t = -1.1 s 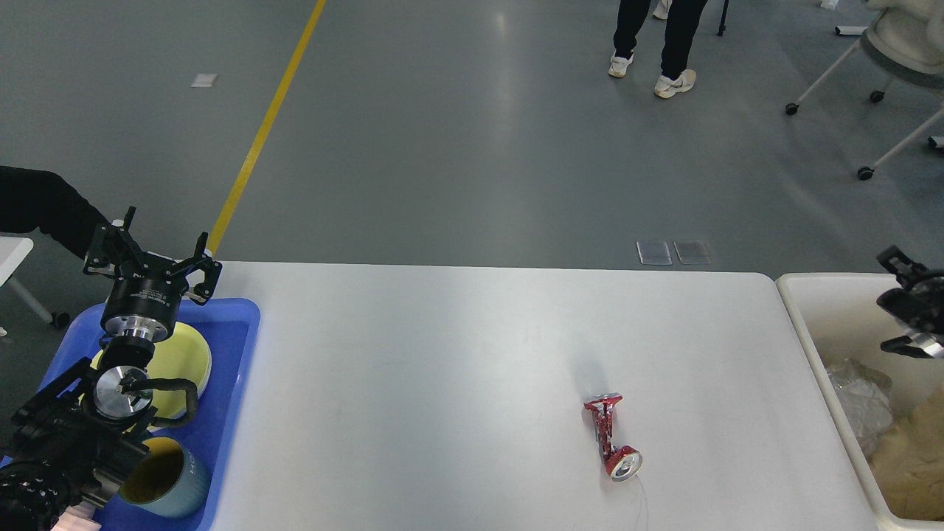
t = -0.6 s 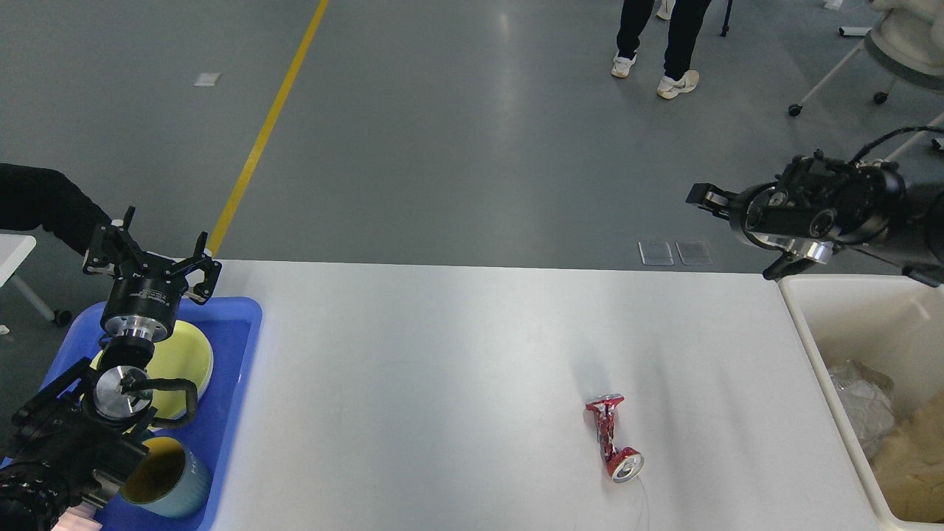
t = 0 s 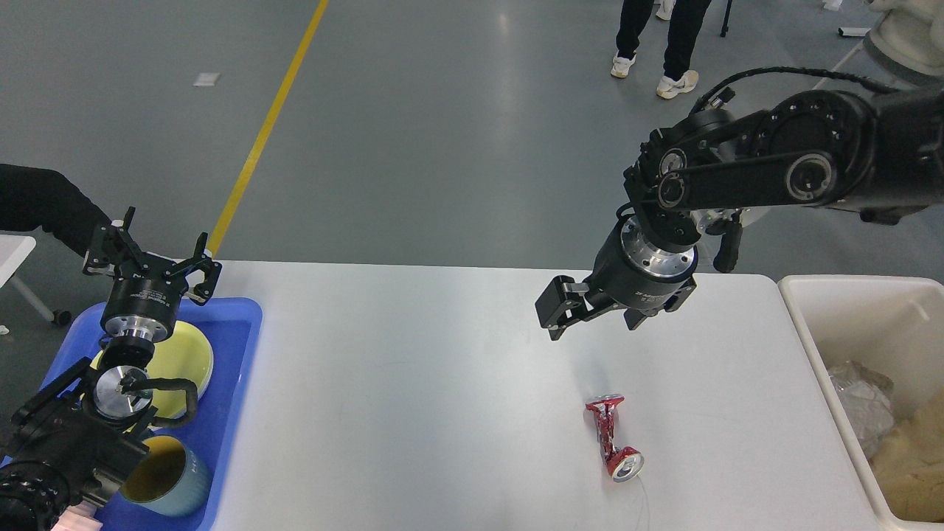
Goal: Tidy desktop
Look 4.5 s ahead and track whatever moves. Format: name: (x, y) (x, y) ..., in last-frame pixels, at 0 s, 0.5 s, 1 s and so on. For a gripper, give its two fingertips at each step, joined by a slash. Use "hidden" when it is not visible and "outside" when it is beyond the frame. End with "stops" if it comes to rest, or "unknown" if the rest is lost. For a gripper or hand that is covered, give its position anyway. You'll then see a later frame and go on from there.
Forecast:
crushed red soda can: (612, 438) (612, 438) (612, 438) (612, 438) (618, 442) (635, 349) (712, 139) (929, 278) (925, 391) hidden
robot's right gripper: (557, 335)/(627, 325) (558, 412)/(622, 405) (584, 432)/(643, 432) (596, 428)/(645, 427) (613, 420)/(613, 420) (621, 328)/(621, 328) (721, 107)/(721, 107) outside outside (885, 193)/(889, 254)

